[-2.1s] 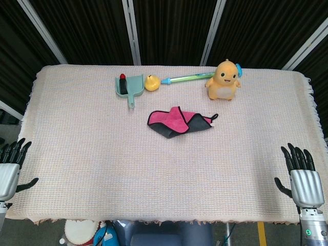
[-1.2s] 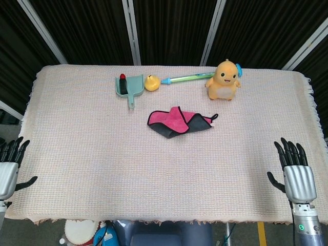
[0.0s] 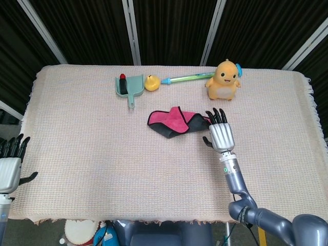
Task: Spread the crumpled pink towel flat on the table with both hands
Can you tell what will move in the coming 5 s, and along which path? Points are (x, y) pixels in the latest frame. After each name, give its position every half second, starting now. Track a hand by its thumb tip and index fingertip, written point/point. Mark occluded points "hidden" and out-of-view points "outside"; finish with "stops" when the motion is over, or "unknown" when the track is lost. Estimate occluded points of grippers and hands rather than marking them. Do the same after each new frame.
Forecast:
pink and grey towel: (179, 122) (179, 122) (179, 122) (179, 122) (179, 122) (179, 122) (180, 122) (187, 116) (192, 111) stops
left robot hand: (37, 173)/(30, 137) (38, 173)/(31, 138) (40, 173)/(33, 138) (40, 173)/(34, 139) (41, 174)/(35, 139) (41, 174)/(35, 139) (43, 175)/(38, 140) (47, 175)/(42, 140) (53, 173)/(47, 138) (59, 168)/(54, 133) (74, 157)/(70, 124)
right robot hand: (204, 137)/(206, 122) (192, 135)/(194, 122) (185, 134)/(187, 125) (183, 134)/(184, 126) (183, 133)/(183, 127) (183, 132)/(184, 127) (187, 130)/(186, 124) (194, 118)/(193, 110) (201, 105)/(199, 94) (204, 102)/(201, 88) (208, 103)/(206, 88)

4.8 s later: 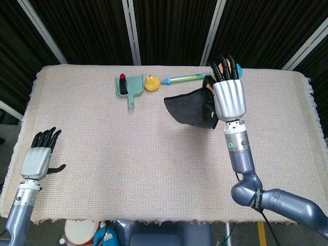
pink and grey towel: (193, 108) (192, 113) (194, 114) (194, 116) (188, 122) (186, 127) (187, 128) stops
left robot hand: (65, 165)/(61, 131) (87, 145)/(84, 113) (115, 130)/(115, 104) (137, 121)/(140, 97) (147, 122)/(151, 98) (156, 127)/(160, 106) (159, 132)/(162, 118) (161, 129)/(164, 112) (166, 129)/(170, 111) (169, 136)/(170, 118) (167, 135)/(167, 122)
right robot hand: (207, 101)/(204, 86) (211, 106)/(208, 91) (213, 107)/(211, 91) (214, 110)/(212, 94) (210, 116)/(206, 99) (207, 121)/(202, 103) (206, 122)/(201, 105) stops

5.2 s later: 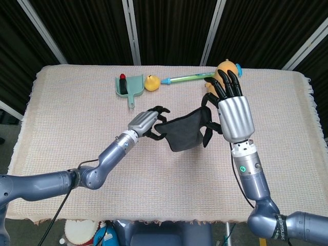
pink and grey towel: (186, 129) (187, 128) (189, 120) (188, 110) (186, 104) (187, 107) (184, 126) (181, 139) (181, 145) (180, 149) (174, 154)
left robot hand: (166, 134)/(165, 123) (159, 130)/(159, 117) (149, 112)/(148, 101) (151, 100)/(149, 88) (149, 100)/(150, 84) (156, 102)/(155, 92) (152, 133)/(151, 123) (147, 151)/(145, 143) (147, 162)/(145, 154) (147, 168)/(144, 160) (141, 177)/(142, 165)
right robot hand: (207, 124)/(203, 106) (218, 121)/(213, 104) (229, 110)/(229, 101) (231, 101)/(231, 94) (227, 93)/(227, 86) (226, 95)/(226, 88) (224, 124)/(224, 118) (224, 144)/(223, 139) (224, 154)/(223, 149) (222, 161)/(222, 157) (228, 167)/(225, 158)

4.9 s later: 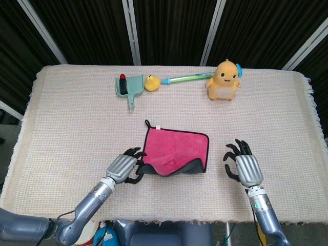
pink and grey towel: (175, 153) (170, 157) stops
left robot hand: (142, 174)/(142, 164) (136, 190)/(141, 170) (127, 187)/(135, 153) (104, 179)/(105, 144) (90, 175)/(87, 138) (86, 173)/(82, 136) (88, 174)/(84, 137) stops
right robot hand: (227, 165)/(224, 160) (232, 174)/(229, 151) (236, 175)/(235, 149) (224, 166)/(221, 151) (205, 161)/(201, 152) (190, 163)/(187, 154) (186, 167)/(182, 157) (184, 169)/(181, 161) (182, 169)/(180, 162) (182, 168)/(180, 162) (184, 170)/(183, 164)

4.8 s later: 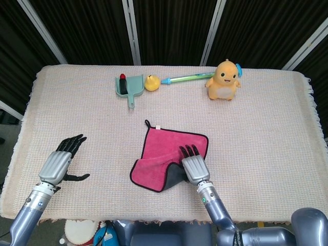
pink and grey towel: (170, 157) (170, 158) (171, 160) (173, 164) (174, 166) stops
left robot hand: (90, 175)/(86, 138) (90, 175)/(87, 138) (91, 176)/(88, 139) (92, 177)/(90, 141) (92, 177)/(90, 141) (92, 178)/(90, 141) (91, 178)/(90, 141) (92, 180)/(93, 144) (96, 187)/(101, 151) (118, 194)/(130, 171) (131, 201)/(146, 184)
right robot hand: (182, 168)/(181, 162) (187, 174)/(186, 167) (193, 182)/(191, 174) (200, 196)/(196, 188) (203, 199)/(199, 190) (203, 198)/(198, 181) (207, 190)/(200, 157) (224, 174)/(222, 143) (248, 161)/(252, 136) (245, 163)/(249, 137) (247, 162)/(251, 136)

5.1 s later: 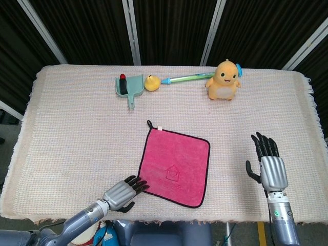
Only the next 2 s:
left robot hand: (134, 203)/(149, 187) (132, 210)/(148, 193) (125, 207)/(138, 182) (101, 188)/(104, 152) (55, 175)/(44, 140)
right robot hand: (248, 161)/(252, 135) (247, 162)/(252, 135) (248, 162)/(252, 136) (259, 164)/(265, 138) (280, 171)/(291, 145)

